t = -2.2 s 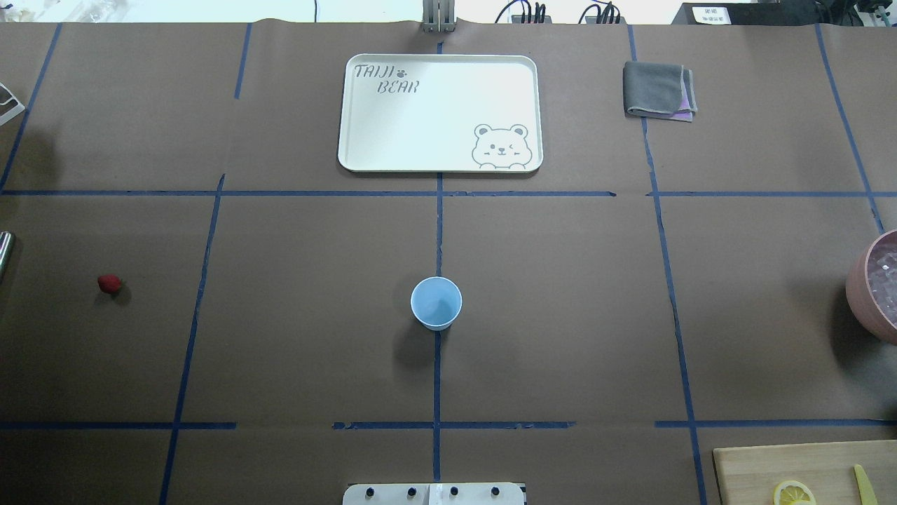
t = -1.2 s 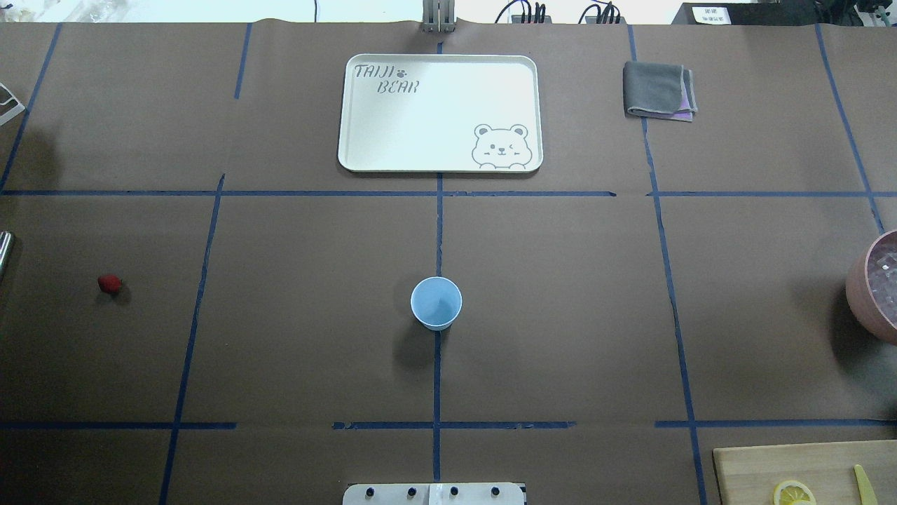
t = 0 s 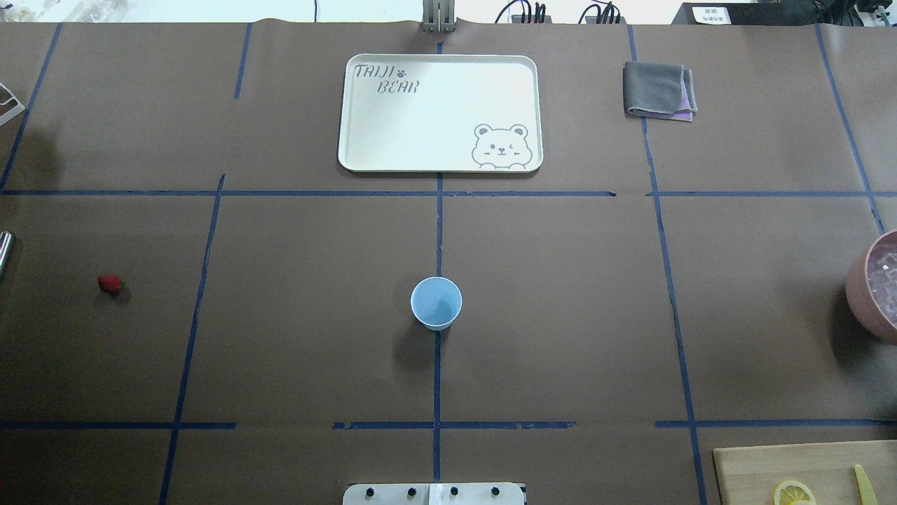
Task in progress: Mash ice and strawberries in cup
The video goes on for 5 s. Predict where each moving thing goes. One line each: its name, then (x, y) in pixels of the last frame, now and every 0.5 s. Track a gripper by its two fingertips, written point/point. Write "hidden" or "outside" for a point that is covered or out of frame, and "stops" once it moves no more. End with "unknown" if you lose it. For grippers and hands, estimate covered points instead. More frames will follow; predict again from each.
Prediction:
clear ice cube: hidden hidden (767, 140) (592, 202) (481, 271) (429, 321) (430, 319) (436, 313) (435, 309) stops
robot's right gripper: outside outside (761, 149)/(775, 148) (564, 203)/(579, 205) (461, 287)/(477, 289) (420, 319)/(436, 321) (422, 314)/(437, 315) (427, 310)/(443, 311) (422, 308)/(448, 310) (408, 289)/(466, 295) (517, 232)/(584, 237)

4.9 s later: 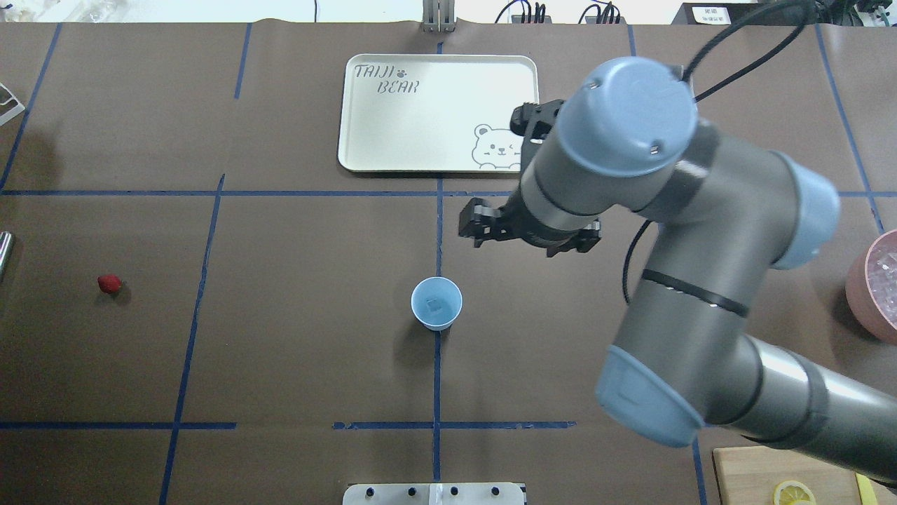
robot's right gripper: (477, 242)/(543, 250) (621, 234)/(690, 228) (804, 239)/(867, 224) outside outside outside outside (896, 305)/outside stops

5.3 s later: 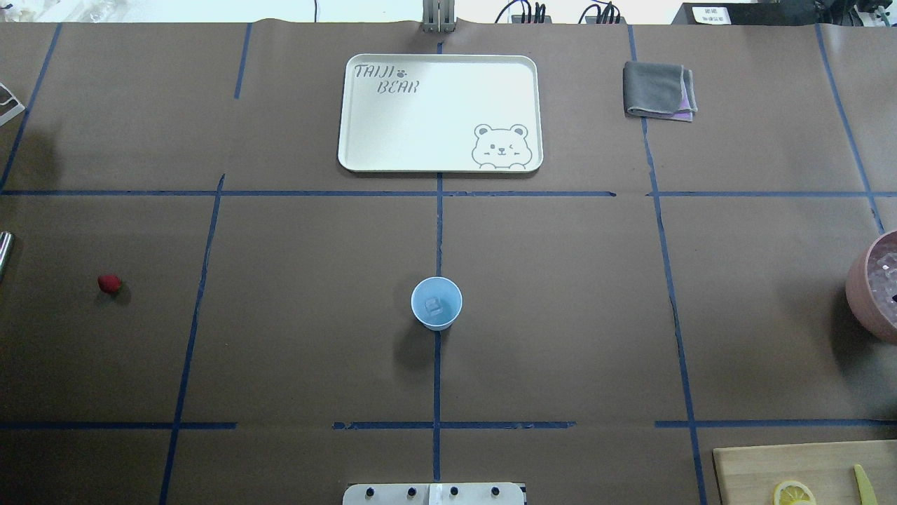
clear ice cube: hidden hidden (890, 262) (845, 204) (656, 217) (495, 244) (441, 271) (434, 287) (436, 297) stops
robot's right gripper: (896, 302)/outside (896, 295)/outside (892, 269)/outside (848, 202)/(861, 198) (642, 206)/(658, 205) (476, 243)/(492, 243) (424, 270)/(440, 270) (426, 287)/(441, 286) (426, 295)/(442, 295) (413, 295)/(456, 295) (428, 281)/(490, 281)

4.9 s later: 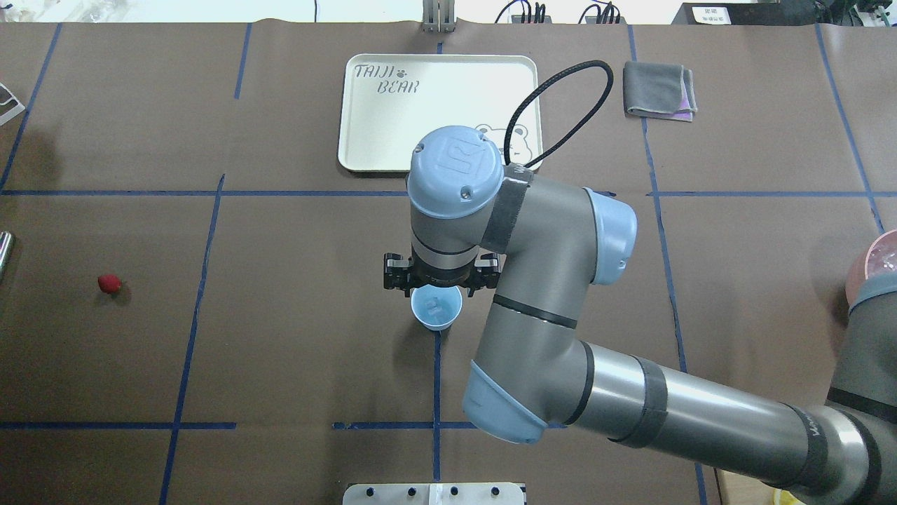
robot's right gripper: (413, 290)/(468, 289) (534, 261)/(600, 260) (719, 263)/(784, 247) (892, 271)/outside outside outside outside outside outside outside outside

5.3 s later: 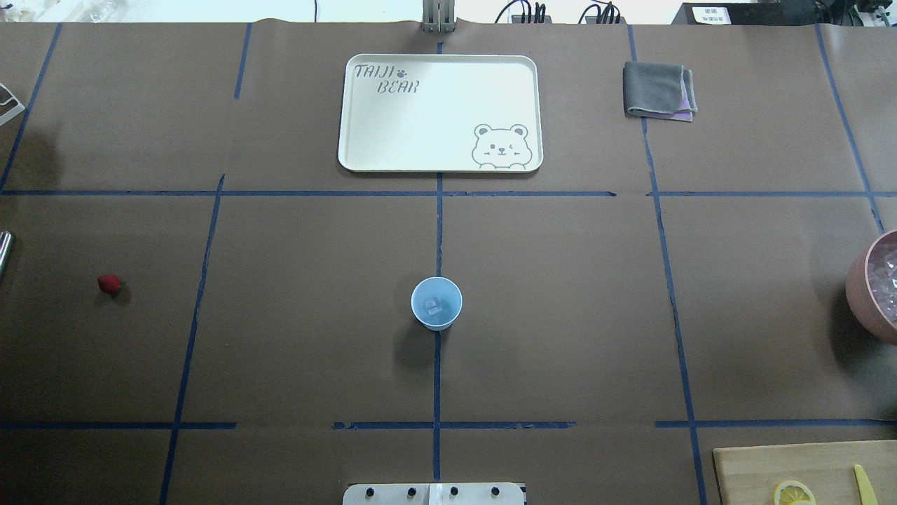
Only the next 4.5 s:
clear ice cube: hidden hidden hidden hidden hidden (710, 185) (540, 233) (464, 275) (439, 301) (437, 306)
robot's right gripper: outside outside outside outside (858, 204)/(872, 197) (694, 179)/(710, 176) (521, 237)/(537, 236) (445, 271)/(461, 270) (432, 300)/(448, 298) (429, 304)/(445, 302)

